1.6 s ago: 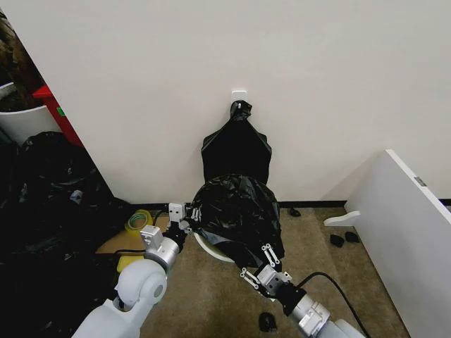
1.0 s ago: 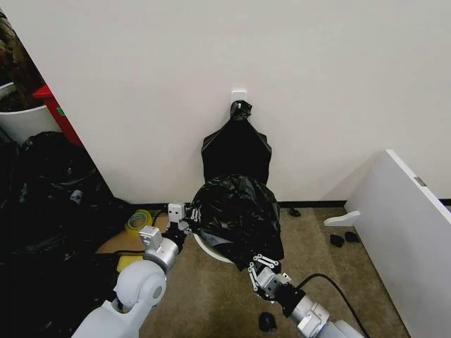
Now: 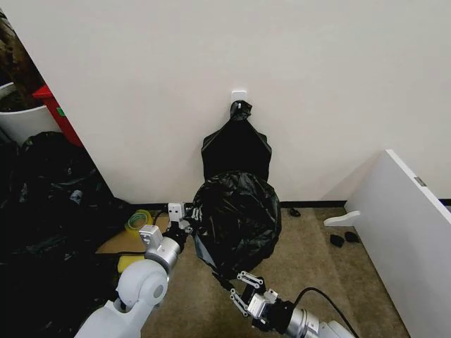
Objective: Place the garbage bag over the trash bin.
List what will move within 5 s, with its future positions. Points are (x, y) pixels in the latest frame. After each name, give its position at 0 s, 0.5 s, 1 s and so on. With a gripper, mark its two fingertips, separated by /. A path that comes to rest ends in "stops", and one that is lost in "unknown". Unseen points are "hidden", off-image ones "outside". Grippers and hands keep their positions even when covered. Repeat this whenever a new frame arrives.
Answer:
black garbage bag: (236, 221) (240, 219) (242, 218) (238, 219) (235, 219) (235, 218) (240, 216) (238, 212) (225, 207) (222, 214) (227, 231)
white trash bin: (236, 220) (240, 217) (242, 215) (238, 216) (235, 216) (235, 215) (240, 213) (238, 209) (227, 204) (225, 210) (231, 224)
robot's left gripper: (202, 200)/(202, 200) (201, 199)/(202, 199) (204, 197)/(204, 197) (200, 200)/(201, 200) (198, 198)/(198, 198) (200, 197)/(200, 197) (203, 196)/(203, 196) (204, 196)/(204, 196) (183, 187)/(183, 187) (191, 194)/(192, 194) (196, 202)/(196, 203)
robot's right gripper: (218, 270)/(215, 275) (214, 274)/(214, 274) (208, 285)/(207, 285) (215, 264)/(207, 280) (220, 259)/(215, 267) (219, 262)/(219, 262) (212, 273)/(211, 273) (235, 258)/(235, 258) (275, 238)/(269, 242) (308, 199)/(285, 209) (290, 198)/(267, 215)

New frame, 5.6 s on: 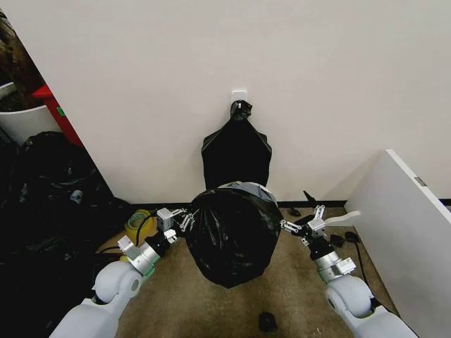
black garbage bag: (233, 233) (235, 227) (237, 220) (240, 213) (245, 219) (251, 226) (256, 232) (248, 229) (244, 224) (245, 225) (248, 225)
white trash bin: (235, 227) (237, 222) (239, 217) (240, 212) (245, 215) (249, 219) (254, 223) (245, 220) (241, 215) (242, 218) (245, 217)
robot's left gripper: (202, 202)/(203, 202) (196, 194)/(197, 195) (188, 192)/(188, 192) (203, 197)/(204, 197) (211, 201)/(212, 201) (214, 205)/(214, 206) (218, 207)/(219, 208) (212, 205)/(213, 205) (204, 199)/(205, 199) (209, 204)/(209, 204) (210, 203)/(211, 203)
robot's right gripper: (301, 193)/(275, 204) (329, 194)/(299, 192) (281, 199)/(260, 200) (235, 212)/(233, 212) (246, 210)/(246, 210) (246, 199)/(246, 199) (259, 197)/(259, 197) (243, 213)/(243, 214) (258, 218)/(258, 219) (238, 224)/(238, 224) (252, 216)/(252, 216)

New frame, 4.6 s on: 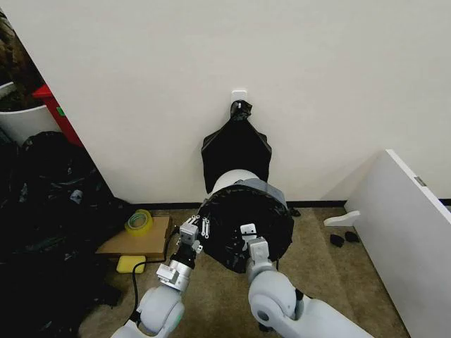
black garbage bag: (246, 225) (249, 225) (257, 229) (258, 232) (254, 232) (254, 231) (253, 233) (253, 234) (254, 236) stops
white trash bin: (243, 217) (246, 217) (254, 220) (256, 220) (253, 220) (253, 220) (251, 221) (252, 222) (253, 224) stops
robot's left gripper: (209, 204)/(210, 204) (211, 204)/(211, 205) (222, 208)/(222, 208) (220, 209)/(220, 209) (216, 206)/(216, 206) (216, 208)/(217, 208) (217, 208)/(217, 208) (218, 210)/(219, 210) (218, 211)/(218, 211) (217, 209)/(218, 210) (220, 212)/(220, 212)
robot's right gripper: (240, 228)/(239, 228) (248, 215)/(248, 215) (255, 214)/(255, 214) (256, 205)/(256, 206) (244, 222)/(244, 222) (255, 216)/(255, 216) (254, 207)/(254, 207) (257, 210)/(257, 210) (251, 207)/(251, 207) (237, 227)/(237, 227) (241, 221)/(241, 221)

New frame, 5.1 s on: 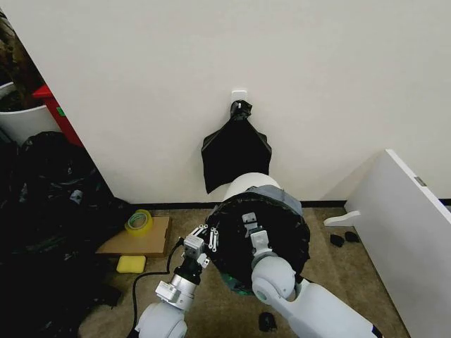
black garbage bag: (258, 237) (256, 236) (258, 235) (251, 229) (241, 220) (221, 214) (206, 207) (202, 199) (205, 201) (197, 194) (205, 195)
white trash bin: (256, 224) (256, 224) (257, 222) (250, 220) (241, 217) (222, 213) (208, 209) (205, 202) (207, 201) (199, 195) (206, 195)
robot's left gripper: (219, 212)/(220, 212) (219, 210)/(219, 210) (220, 209)/(220, 209) (211, 204)/(211, 204) (205, 203)/(205, 203) (185, 205)/(185, 205) (168, 203)/(168, 203) (167, 199)/(167, 199) (170, 203)/(170, 203) (162, 195)/(162, 195) (166, 191)/(166, 191)
robot's right gripper: (243, 215)/(243, 215) (233, 228)/(233, 228) (242, 213)/(242, 213) (226, 205)/(220, 209) (221, 209)/(201, 235) (257, 208)/(226, 230) (250, 216)/(224, 239) (252, 220)/(229, 241) (272, 205)/(247, 221) (296, 199)/(266, 206) (284, 196)/(252, 206)

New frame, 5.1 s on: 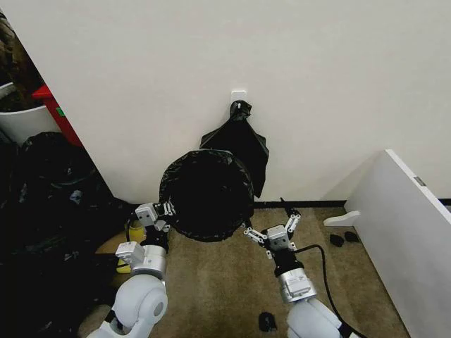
black garbage bag: (206, 195) (206, 196) (206, 194) (208, 194) (212, 192) (214, 197) (219, 203) (223, 205) (226, 210) (231, 225) (236, 236)
white trash bin: (208, 195) (208, 196) (206, 194) (207, 194) (211, 193) (213, 198) (218, 203) (222, 205) (226, 209) (232, 220) (237, 229)
robot's left gripper: (166, 191)/(167, 191) (167, 190)/(167, 190) (165, 189)/(165, 189) (166, 189)/(166, 189) (169, 188)/(169, 188) (171, 191)/(172, 191) (185, 202)/(185, 202) (188, 201)/(188, 201) (191, 198)/(192, 198) (193, 195)/(193, 195) (206, 206)/(206, 206)
robot's right gripper: (284, 197)/(252, 207) (275, 202)/(245, 212) (288, 198)/(256, 207) (289, 193)/(258, 200) (285, 184)/(258, 193) (322, 171)/(293, 174) (291, 171)/(264, 179) (292, 179)/(265, 185) (298, 181)/(271, 188) (328, 163)/(301, 166) (286, 173)/(265, 192)

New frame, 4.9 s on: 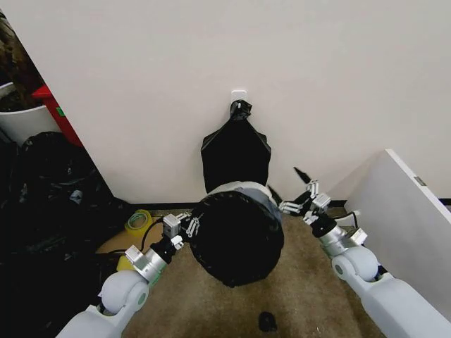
black garbage bag: (236, 237) (236, 236) (230, 227) (217, 211) (208, 199) (209, 195) (210, 193) (209, 197) (215, 224) (227, 256) (229, 263)
white trash bin: (237, 229) (237, 227) (231, 222) (218, 211) (210, 202) (213, 200) (214, 197) (211, 200) (217, 225) (227, 257) (229, 265)
robot's left gripper: (206, 205)/(207, 205) (206, 203)/(206, 203) (205, 202)/(205, 202) (177, 193)/(177, 193) (174, 203)/(174, 202) (178, 202)/(179, 202) (180, 201)/(180, 201) (174, 201)/(175, 201) (182, 229)/(182, 229) (201, 251)/(202, 251) (182, 242)/(197, 238)
robot's right gripper: (291, 170)/(269, 188) (283, 176)/(263, 196) (291, 168)/(269, 186) (281, 168)/(253, 185) (250, 207)/(230, 236) (253, 207)/(235, 232) (262, 201)/(241, 223) (261, 209)/(241, 235) (302, 172)/(275, 189) (292, 174)/(262, 189) (294, 175)/(264, 189)

